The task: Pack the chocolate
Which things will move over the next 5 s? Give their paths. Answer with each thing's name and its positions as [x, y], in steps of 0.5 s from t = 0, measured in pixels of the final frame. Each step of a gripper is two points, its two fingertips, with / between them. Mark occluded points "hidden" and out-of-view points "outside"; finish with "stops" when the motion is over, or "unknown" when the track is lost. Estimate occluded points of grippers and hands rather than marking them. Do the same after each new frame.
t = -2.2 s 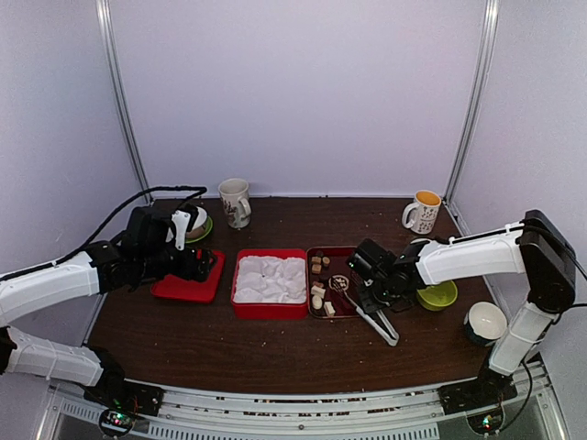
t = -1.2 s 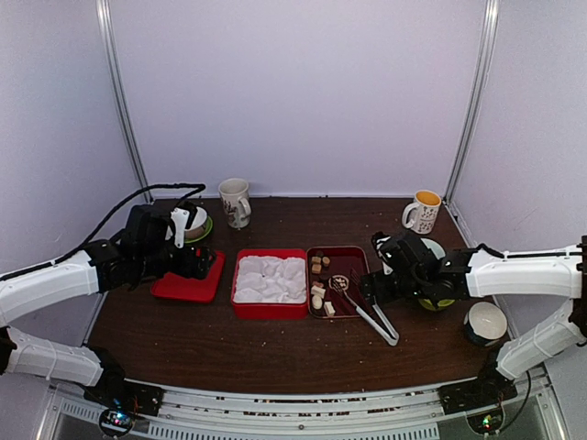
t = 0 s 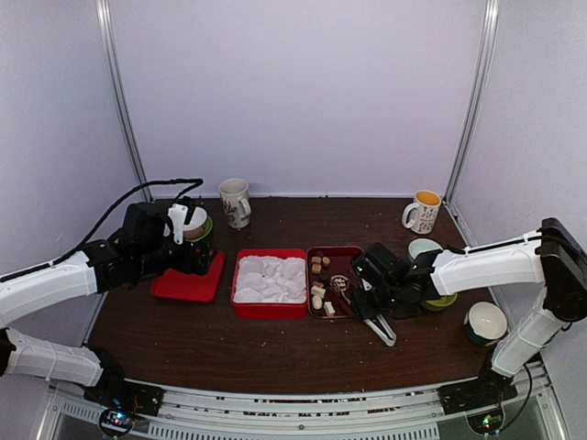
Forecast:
metal tongs with white handle: [366, 310] [363, 311] [361, 309] [363, 302] [361, 300] [355, 302] [355, 303] [357, 303] [362, 302] [367, 298] [370, 291]
right gripper: [359, 319]/[373, 308] [356, 321]/[371, 311] [354, 322]/[370, 312] [358, 315]/[373, 307] [358, 314]/[372, 307] [354, 317]/[369, 311] [355, 319]/[369, 312] [357, 320]/[371, 313] [361, 320]/[375, 313] [365, 318]/[379, 311] [369, 313]/[383, 305]

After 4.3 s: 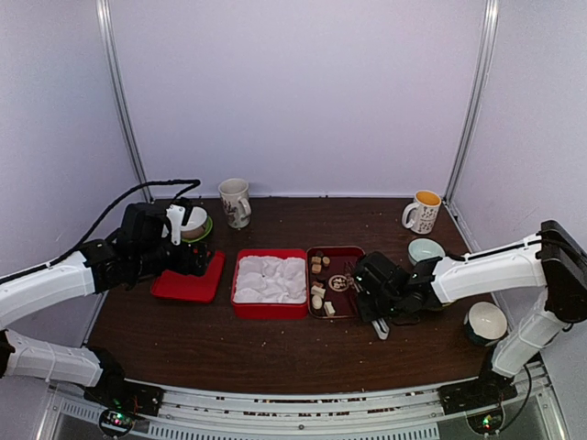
metal tongs with white handle: [366, 301] [369, 294] [372, 287] [373, 287] [374, 289] [372, 292] [369, 294] [367, 302] [365, 311] stops
right gripper: [364, 320]/[378, 313] [368, 315]/[381, 307] [372, 309]/[385, 301] [374, 311]/[387, 303] [376, 314]/[388, 305] [374, 315]/[386, 305] [372, 316]/[383, 305] [365, 320]/[379, 306] [358, 323]/[374, 308] [354, 327]/[374, 312] [352, 330]/[373, 315]

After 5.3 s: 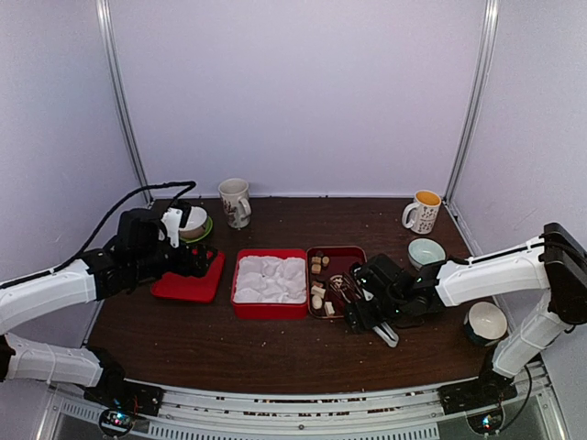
metal tongs with white handle: [365, 311] [365, 311] [363, 313] [369, 304] [372, 300] [373, 303] [374, 308] [364, 302] [354, 286] [350, 279] [351, 277]
left gripper: [207, 269]/[217, 252] [195, 265]/[204, 248] [194, 265]/[204, 247] [196, 264]/[206, 247] [198, 264]/[207, 247] [198, 264]/[207, 247] [199, 267]/[208, 250] [201, 268]/[210, 251] [200, 266]/[209, 249] [189, 255]/[197, 239] [176, 251]/[182, 235]
right gripper: [352, 331]/[373, 315] [355, 329]/[374, 315] [363, 329]/[376, 318] [370, 319]/[381, 308] [373, 315]/[383, 304] [374, 318]/[384, 307] [374, 321]/[384, 310] [364, 314]/[374, 303] [354, 297]/[364, 288] [349, 290]/[359, 280] [349, 288]/[359, 278]

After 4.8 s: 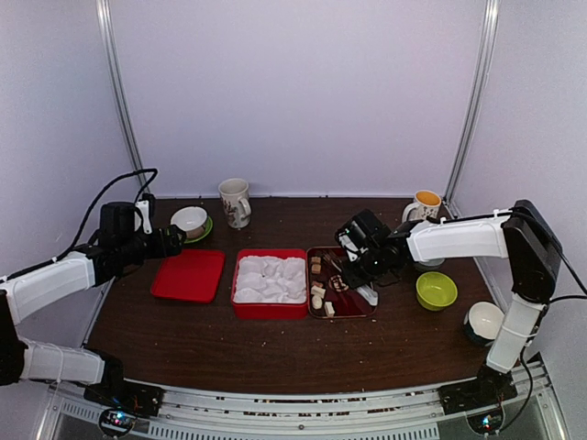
metal tongs with white handle: [350, 278] [352, 277] [354, 276] [352, 276] [345, 278] [336, 276] [325, 268] [324, 268] [324, 267] [333, 263] [351, 279]
brown chocolate cube: [327, 259] [326, 257] [325, 255] [321, 255] [311, 259] [302, 258] [293, 252] [292, 263] [291, 274] stops
left gripper: [180, 250]/[186, 235] [170, 252]/[174, 235] [159, 254]/[162, 235] [153, 255]/[154, 236] [154, 254]/[155, 236] [156, 254]/[156, 235] [157, 254]/[157, 234] [157, 259]/[157, 239] [157, 264]/[157, 243] stops
right gripper: [349, 288]/[359, 279] [351, 287]/[360, 278] [354, 286]/[362, 277] [352, 286]/[360, 276] [344, 287]/[352, 277] [333, 284]/[343, 274] [322, 275]/[331, 267] [321, 275]/[331, 266] [320, 275]/[330, 265] [331, 272]/[340, 262] [348, 288]/[357, 278]

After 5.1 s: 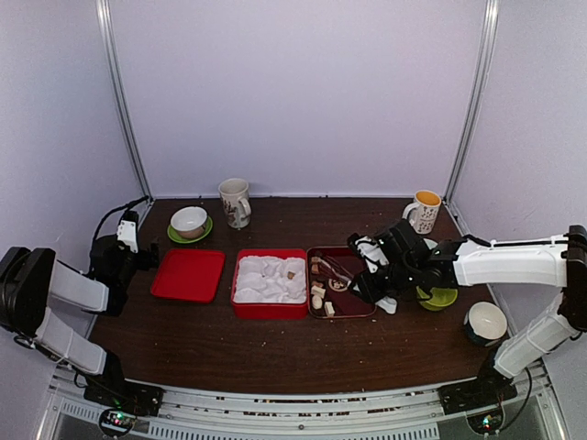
metal tongs with white handle: [356, 284] [359, 286] [362, 290] [367, 293] [372, 303] [374, 311] [376, 314] [378, 317] [378, 320] [376, 315] [372, 312]
right gripper: [353, 292]/[362, 283] [355, 295]/[365, 285] [358, 298]/[368, 289] [363, 301]/[372, 292] [368, 310]/[377, 300] [370, 318]/[378, 308] [371, 321]/[379, 310] [372, 324]/[381, 313] [372, 325]/[380, 315] [370, 322]/[378, 311] [365, 318]/[374, 307]

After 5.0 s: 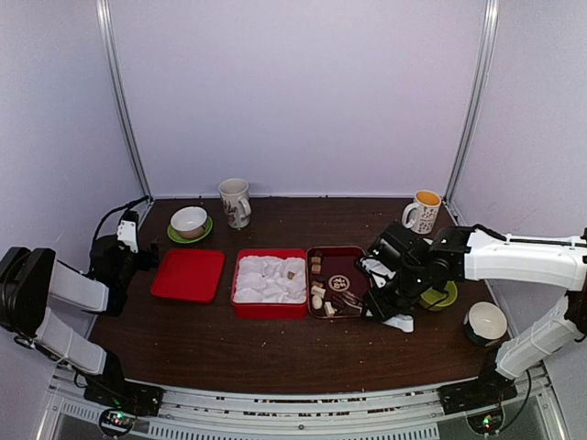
metal tongs with white handle: [371, 312] [365, 316] [362, 318] [363, 309] [362, 295] [318, 271] [301, 275] [297, 275] [297, 274] [304, 259] [325, 263]
white chocolate block: [329, 309] [329, 309] [329, 309] [331, 297] [328, 277] [285, 250] [272, 258] [270, 261] [269, 270] stops
right gripper: [365, 318]/[373, 307] [359, 321]/[367, 310] [356, 323]/[364, 312] [359, 314]/[367, 304] [357, 300]/[365, 291] [313, 278]/[323, 268] [296, 279]/[305, 270] [292, 280]/[301, 270] [291, 280]/[301, 270] [298, 265]/[308, 255] [321, 270]/[331, 260]

